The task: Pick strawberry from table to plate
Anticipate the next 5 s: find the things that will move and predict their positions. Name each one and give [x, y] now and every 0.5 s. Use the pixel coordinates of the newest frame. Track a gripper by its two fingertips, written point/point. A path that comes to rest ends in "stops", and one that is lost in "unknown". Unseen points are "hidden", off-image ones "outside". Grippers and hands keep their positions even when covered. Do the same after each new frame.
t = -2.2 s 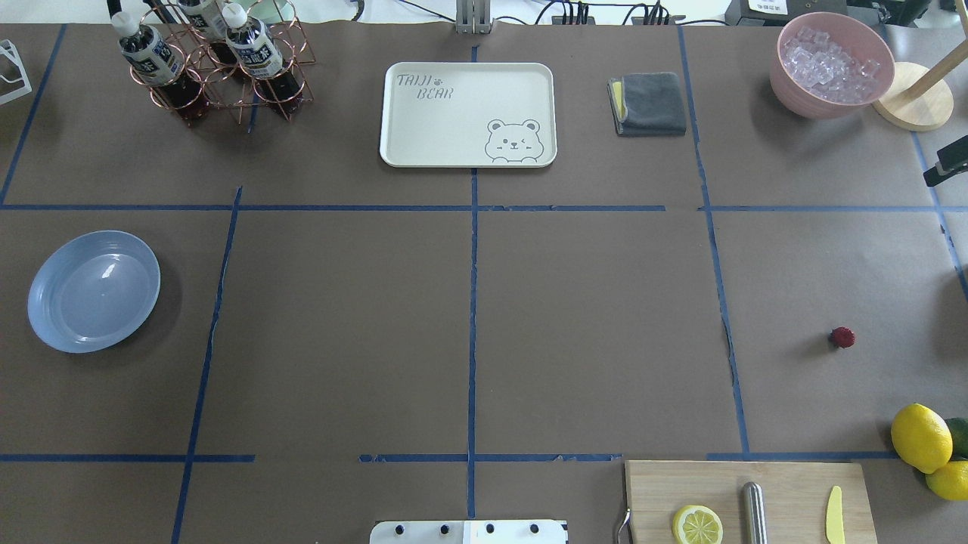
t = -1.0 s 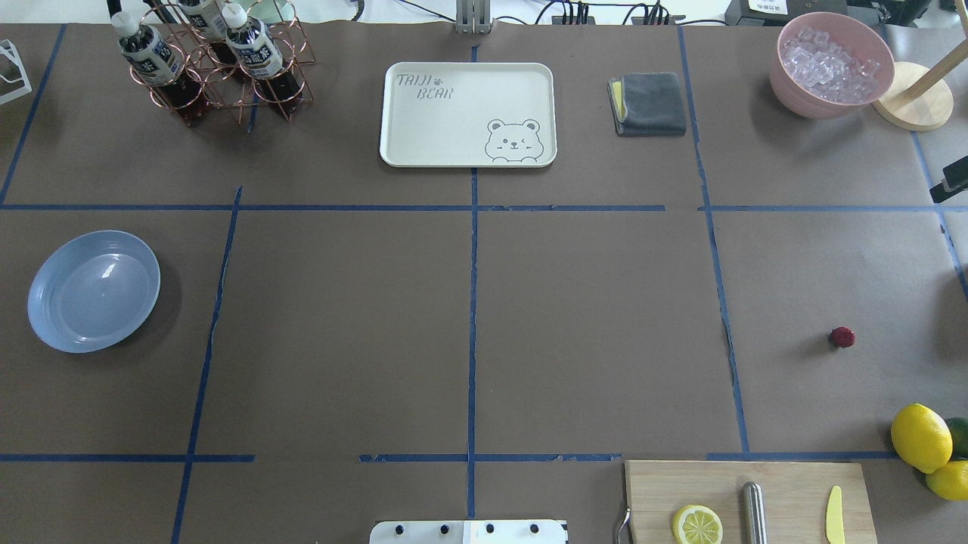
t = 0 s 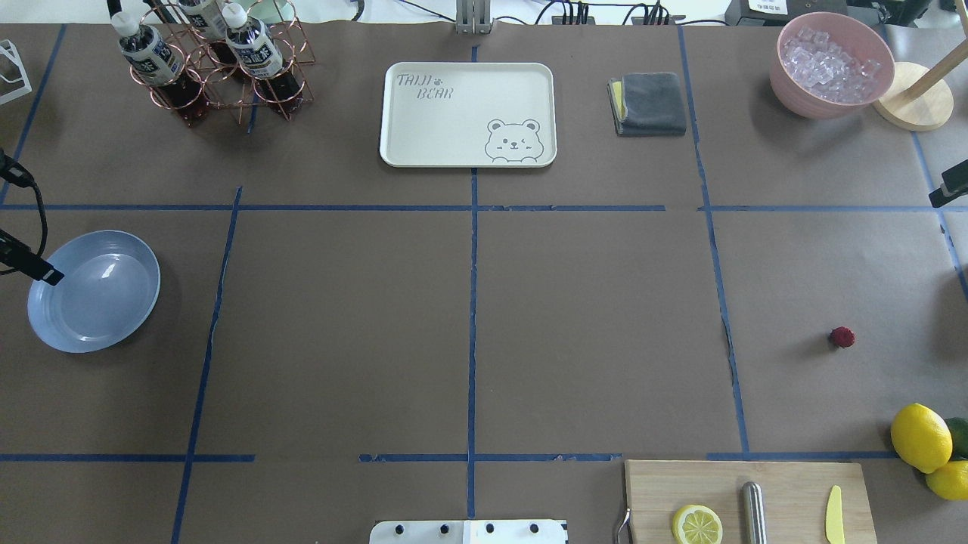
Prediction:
blue plate: [94, 292] [94, 292] [94, 292] [102, 296] [145, 285] [273, 287] [436, 305] [468, 328] [475, 336] stops
robot's left gripper: [22, 255]/[57, 280] [28, 263]/[62, 287] [42, 268]/[71, 290] [57, 276]/[70, 285] [88, 260]/[92, 263] [192, 246]/[194, 247] [371, 302]/[374, 302] [411, 330]/[414, 330] [414, 335]/[419, 335] [401, 329]/[426, 327] [387, 299]/[418, 296]
robot's right gripper: [934, 202]/outside [931, 204]/outside [929, 205]/outside [928, 204]/outside [928, 205]/outside [928, 204]/outside [928, 205]/outside [928, 205]/outside [927, 204]/outside [901, 216]/[954, 217] [856, 269]/[909, 270]

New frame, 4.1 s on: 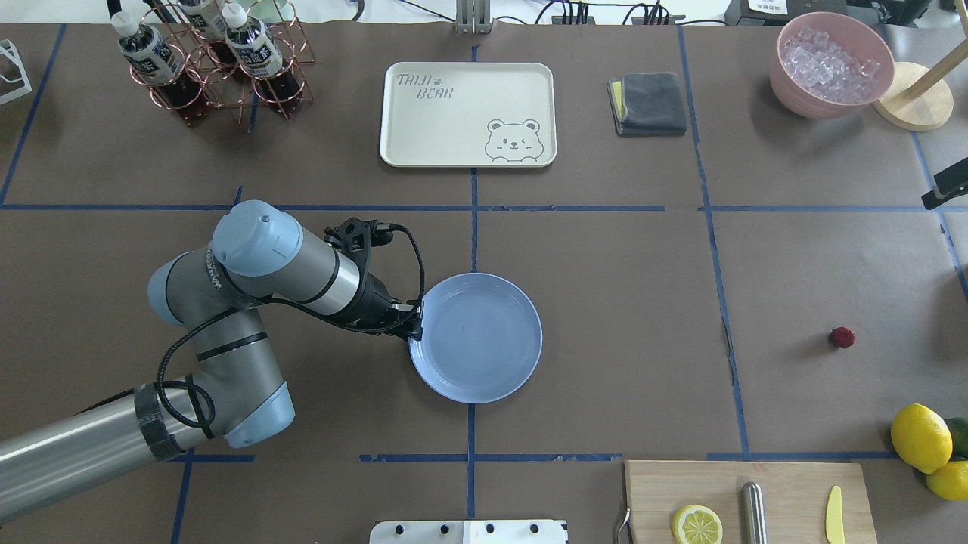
red strawberry: [842, 337] [842, 337] [842, 337] [842, 337] [843, 337] [846, 339] [809, 324] [707, 305] [583, 306] [508, 321] [483, 329]
robot's left gripper: [413, 336]/[420, 335] [396, 323]/[426, 320] [385, 295]/[417, 292] [383, 289]/[415, 284] [383, 288]/[415, 284] [383, 287]/[415, 283] [380, 280]/[413, 276] [332, 250]/[363, 247] [260, 215]/[291, 218] [238, 208]/[268, 213] [238, 208]/[269, 213]
robot's right gripper: [926, 204]/outside [890, 224]/[943, 225] [847, 278]/[900, 280] [813, 317]/[865, 316] [815, 330]/[861, 329] [834, 338]/[853, 338] [815, 328]/[834, 328] [697, 292]/[715, 297] [566, 302]/[585, 309] [494, 315]/[513, 323] [471, 325]/[489, 332]

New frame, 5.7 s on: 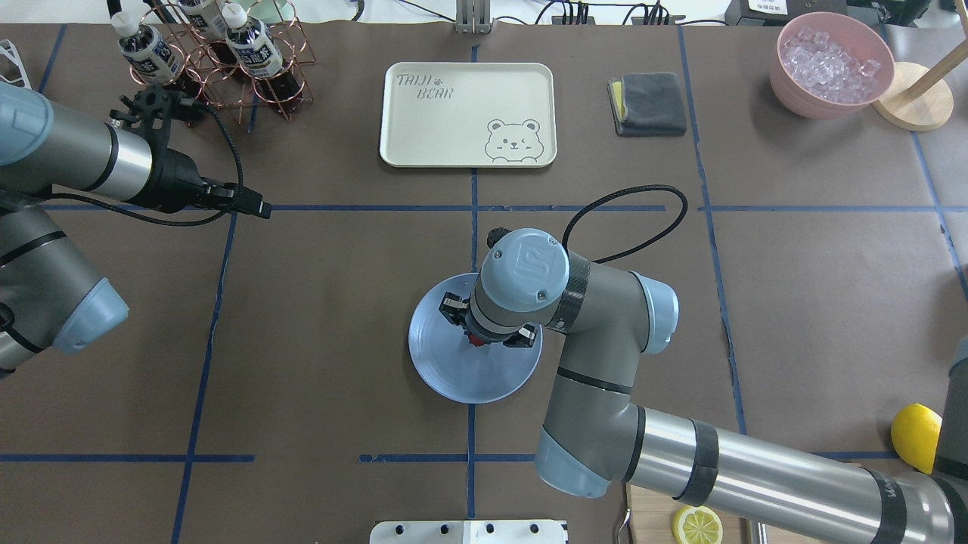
robot's left gripper: [239, 208]/[269, 212] [240, 207]/[270, 212] [240, 207]/[270, 212] [240, 207]/[271, 211] [227, 199]/[258, 204] [126, 159]/[158, 171] outside/[2, 135] outside outside outside outside
robot's right gripper: [469, 331]/[487, 338] [469, 331]/[488, 338] [465, 329]/[483, 337] [452, 323]/[495, 340] [476, 284]/[530, 308] [643, 228]/[700, 247] [865, 207]/[925, 211] outside outside outside outside

